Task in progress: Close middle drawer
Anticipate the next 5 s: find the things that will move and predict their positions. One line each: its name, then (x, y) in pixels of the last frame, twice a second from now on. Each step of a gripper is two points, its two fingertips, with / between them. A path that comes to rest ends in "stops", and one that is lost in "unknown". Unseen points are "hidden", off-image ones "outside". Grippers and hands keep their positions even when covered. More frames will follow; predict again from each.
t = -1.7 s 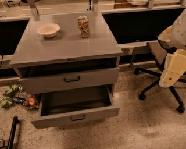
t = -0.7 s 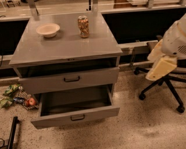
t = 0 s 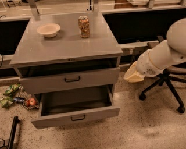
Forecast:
robot gripper with yellow fingers: (127, 80)/(124, 77) (121, 82)/(119, 79) (114, 90)/(112, 87) (108, 99)/(106, 97) (105, 103)/(103, 101) (100, 109)/(99, 106) (96, 115)/(94, 113) (94, 119)/(92, 117) (93, 121)/(92, 119) (92, 124)/(91, 121) (92, 125)/(90, 123)

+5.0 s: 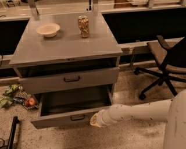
gray drawer with black handle: (75, 107) (75, 107) (75, 107) (76, 106) (76, 105) (76, 104) (75, 103) (75, 102) (75, 101) (75, 99) (75, 99)
robot gripper with yellow fingers: (92, 125)/(90, 123) (95, 125)/(94, 123) (96, 123)/(95, 120) (94, 119)/(93, 117) (92, 117)/(91, 114) (92, 115)/(91, 112) (91, 112)/(90, 109) (91, 110)/(90, 107) (92, 107)/(92, 104) (94, 104)/(93, 101) (95, 102)/(95, 100)

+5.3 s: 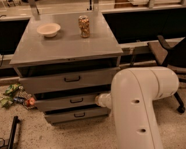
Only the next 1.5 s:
robot gripper with yellow fingers: (96, 102)/(96, 99) (99, 106)/(99, 103) (100, 114)/(99, 111) (99, 117)/(98, 114)

